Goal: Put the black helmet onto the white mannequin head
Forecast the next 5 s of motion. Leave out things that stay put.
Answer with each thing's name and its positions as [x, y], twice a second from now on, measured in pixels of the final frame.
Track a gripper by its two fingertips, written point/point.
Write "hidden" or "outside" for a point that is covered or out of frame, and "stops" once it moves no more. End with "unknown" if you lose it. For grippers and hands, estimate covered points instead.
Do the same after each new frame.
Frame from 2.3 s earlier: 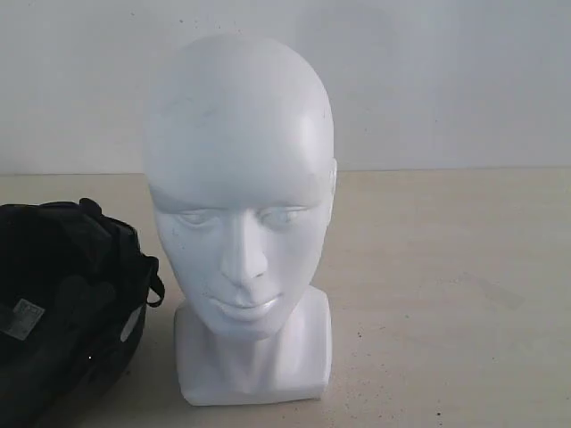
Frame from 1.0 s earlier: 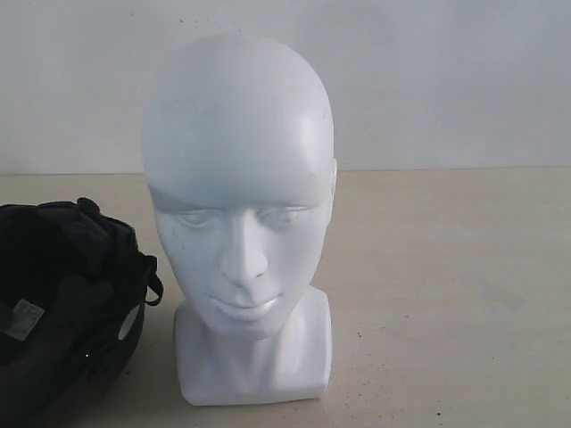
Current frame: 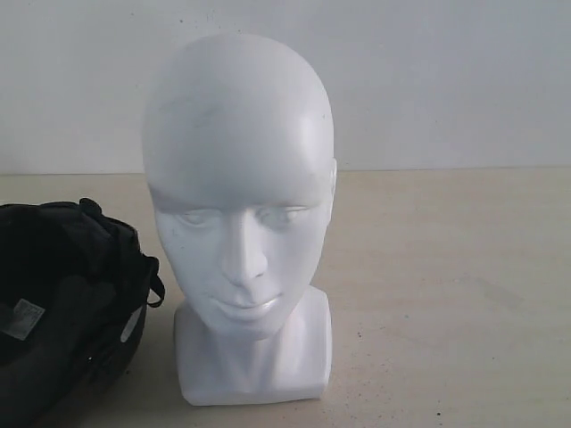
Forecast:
black helmet with tinted visor: [55, 308] [55, 308] [55, 308] [55, 307] [54, 306] [55, 308] [52, 300] [31, 291] [9, 273] hidden hidden
robot's left gripper: outside outside outside [4, 346]/[47, 379] [51, 352]/[90, 392] [66, 357]/[106, 393] [91, 369]/[120, 392] [58, 350]/[77, 367] outside/[8, 350] outside outside

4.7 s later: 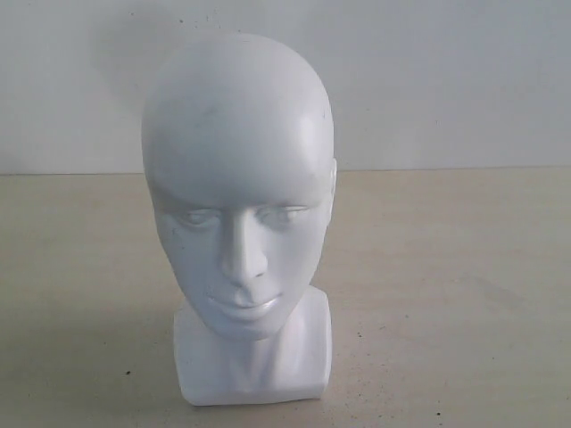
black helmet with tinted visor: hidden hidden hidden hidden hidden [2, 7] hidden hidden hidden [397, 0] [415, 0]

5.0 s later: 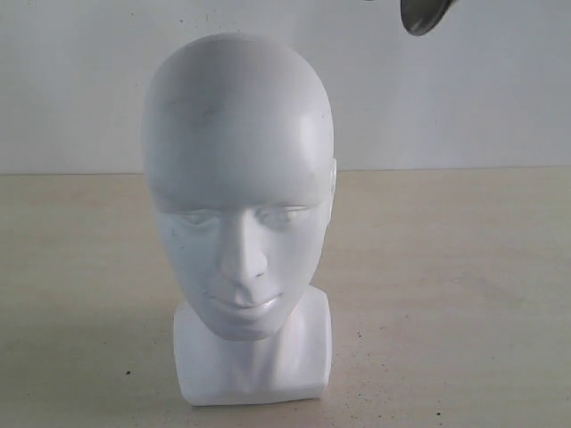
black helmet with tinted visor: [415, 0] [393, 0] [369, 1] [340, 4] [318, 22] [291, 42] [267, 62] [249, 80] [247, 98] [247, 118] [248, 125]
robot's left gripper: outside outside outside outside outside outside outside [124, 4]/outside [148, 42]/outside [129, 107]/[96, 56] [111, 137]/[91, 105]

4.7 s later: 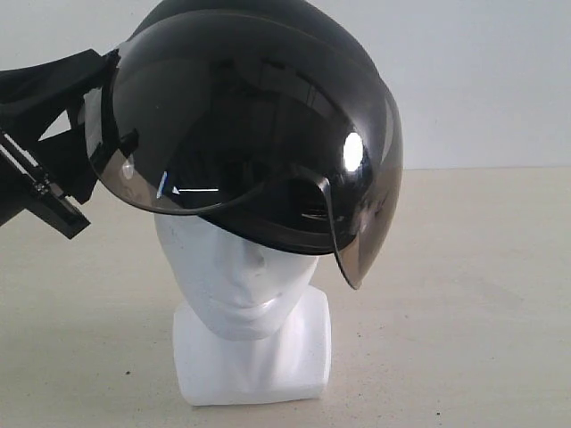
robot's left gripper: [128, 111]/[96, 61] [94, 145]/[91, 140] [97, 196]/[95, 191] [91, 193]/[89, 188] [100, 216]/[84, 178] [104, 221]/[87, 179] [126, 251]/[119, 217] outside outside outside [145, 215]/[145, 214]

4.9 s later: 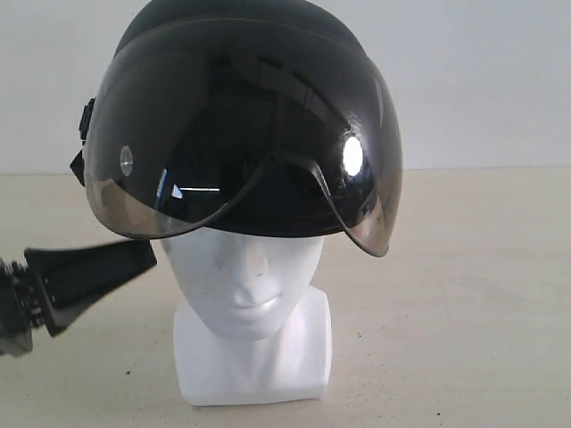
black helmet with tinted visor: [243, 119] [257, 112] [266, 107] stops
robot's left gripper: [156, 267]/[157, 267] outside outside outside outside outside outside [140, 2]/outside [141, 23]/[142, 20] [143, 31]/[144, 29] [137, 30]/[137, 27]
robot's right gripper: outside outside outside [544, 28]/[544, 28] outside outside outside outside outside outside outside

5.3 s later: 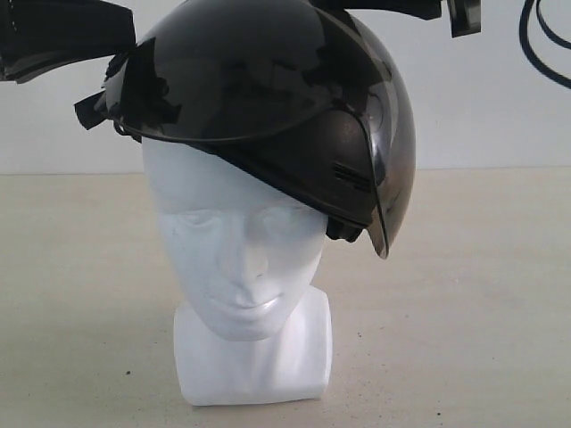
black helmet with tinted visor: [267, 109] [266, 109] [266, 109] [266, 109] [266, 109] [265, 108] [265, 108] [265, 108] [260, 106] [244, 101] [242, 101]
robot's left gripper: [135, 33]/[135, 31] [139, 6]/[140, 4] [150, 16]/[151, 13] [149, 17]/[150, 14] [153, 26]/[154, 24] [153, 22]/[154, 19] [83, 7]/[84, 5] [77, 6]/[79, 4] [86, 21]/[87, 19] [107, 55]/[108, 53] [109, 58]/[110, 56]
robot's right gripper: outside outside outside outside outside outside [447, 64]/[447, 64] [367, 189]/[367, 189] [340, 166]/[340, 166] [347, 102]/[347, 102] [329, 42]/[329, 43]

